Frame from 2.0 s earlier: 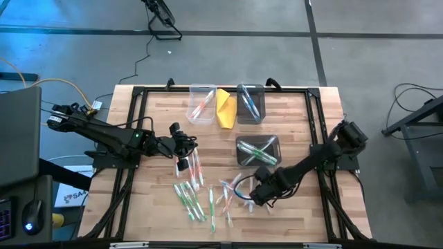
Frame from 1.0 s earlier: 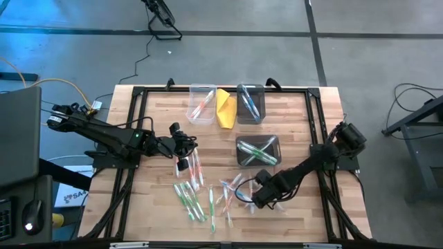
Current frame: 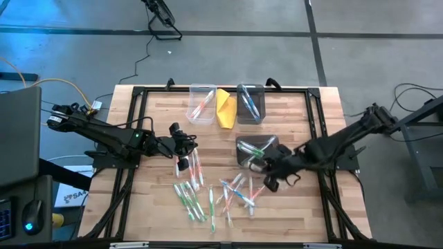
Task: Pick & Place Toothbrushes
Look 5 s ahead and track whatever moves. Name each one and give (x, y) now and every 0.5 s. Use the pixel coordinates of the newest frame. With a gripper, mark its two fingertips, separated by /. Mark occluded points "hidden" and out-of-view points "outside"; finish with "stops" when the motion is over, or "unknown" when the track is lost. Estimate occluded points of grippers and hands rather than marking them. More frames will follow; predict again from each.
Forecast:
wrapped orange toothbrush: (258, 172) (249, 154) (239, 140) (228, 139) (228, 139) (228, 138) (225, 137) (223, 136) stops
robot's left gripper: (198, 145)/(198, 145) (203, 142)/(203, 143) (214, 132)/(214, 132) (218, 136)/(218, 136) (220, 130)/(219, 139) (224, 130)/(222, 139) (224, 130)/(222, 139) (223, 132)/(223, 137) (223, 134)/(223, 137) stops
robot's right gripper: (261, 171)/(262, 170) (246, 146)/(246, 146) (234, 135)/(234, 135) (222, 134)/(222, 134) (222, 134)/(222, 134) (223, 133)/(223, 133) (221, 134)/(221, 134) (218, 132)/(218, 132) (218, 133)/(218, 132) (218, 134)/(218, 132) (225, 137)/(226, 125)

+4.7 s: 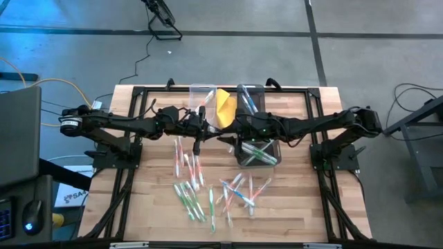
wrapped orange toothbrush: (221, 136) (219, 133) (214, 111) (204, 93) (201, 97) (202, 99) (202, 102) stops
robot's left gripper: (223, 135)/(223, 135) (223, 135)/(223, 136) (219, 107)/(219, 107) (206, 83)/(207, 83) (204, 87)/(204, 87) (206, 92)/(206, 93) (198, 91)/(202, 92) (195, 88)/(202, 91) (197, 85)/(203, 88) (198, 91)/(201, 94) (199, 110)/(200, 111)
robot's right gripper: (218, 136)/(218, 131) (234, 137)/(235, 123) (250, 143)/(251, 133) stops

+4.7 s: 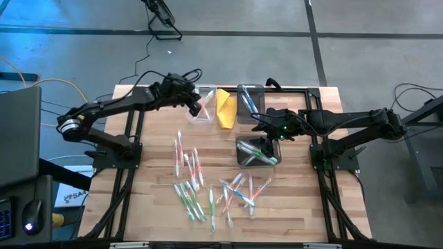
robot's left gripper: (200, 97)/(201, 98) (198, 124)/(198, 124) (187, 146)/(187, 146) (174, 149)/(174, 149) (173, 152)/(174, 152) (167, 155)/(173, 157) (175, 159)/(180, 161) (173, 159)/(179, 160) (172, 161)/(177, 163) stops

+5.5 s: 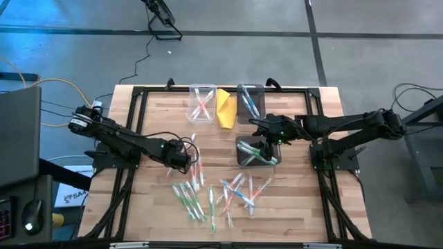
wrapped orange toothbrush: (176, 159) (180, 148) (187, 133) (192, 120) (195, 108) (199, 94) (202, 95) (202, 98) (202, 101) stops
robot's left gripper: (175, 161)/(175, 162) (176, 151)/(177, 151) (190, 140)/(190, 141) (196, 122)/(196, 122) (196, 114)/(197, 114) (199, 96)/(199, 96) (199, 96)/(200, 96) (200, 99)/(201, 100) (197, 101)/(200, 103) (198, 100)/(202, 103) (199, 106)/(202, 110)
robot's right gripper: (250, 144)/(252, 135) (250, 144)/(252, 135) (250, 144)/(252, 135) (249, 134)/(253, 125) (254, 130)/(254, 130) (253, 124)/(253, 124) stops

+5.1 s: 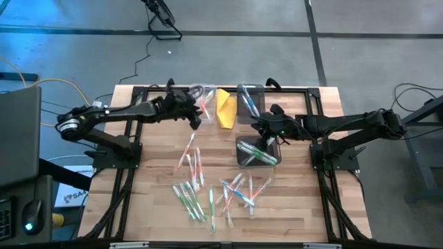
robot's left gripper: (200, 109)/(203, 113) (204, 135)/(205, 136) (193, 148)/(193, 148) (183, 147)/(183, 147) (182, 148)/(184, 149) (180, 149)/(185, 153) (178, 157)/(183, 160) (179, 158)/(184, 161) (180, 158)/(183, 161) (181, 160)/(182, 160) (172, 154)/(173, 154)
robot's right gripper: (251, 125)/(252, 125) (248, 127)/(248, 127) (247, 135)/(247, 135) (247, 135)/(247, 135) (247, 135)/(247, 135) (245, 136)/(245, 136) (244, 138)/(244, 138) (245, 138)/(245, 138) stops

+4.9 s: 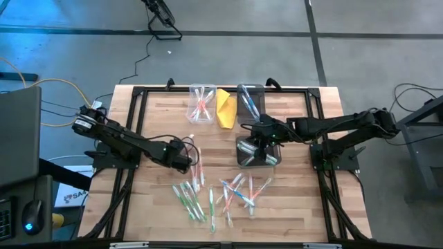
wrapped orange toothbrush: (183, 151) (182, 139) (191, 123) (201, 95) (203, 86) (206, 92) (207, 96) (206, 99) stops
robot's left gripper: (175, 156)/(175, 157) (175, 147)/(176, 147) (192, 129)/(192, 129) (194, 106)/(194, 107) (202, 97)/(203, 98) (205, 103)/(206, 104) (204, 106)/(205, 107) (202, 106)/(206, 108) (202, 105)/(207, 108) (206, 109)/(209, 111) (211, 113)/(213, 114)
robot's right gripper: (247, 140)/(247, 140) (247, 141)/(247, 140) (245, 140)/(245, 140) (244, 139)/(244, 139) (245, 133)/(245, 133) stops

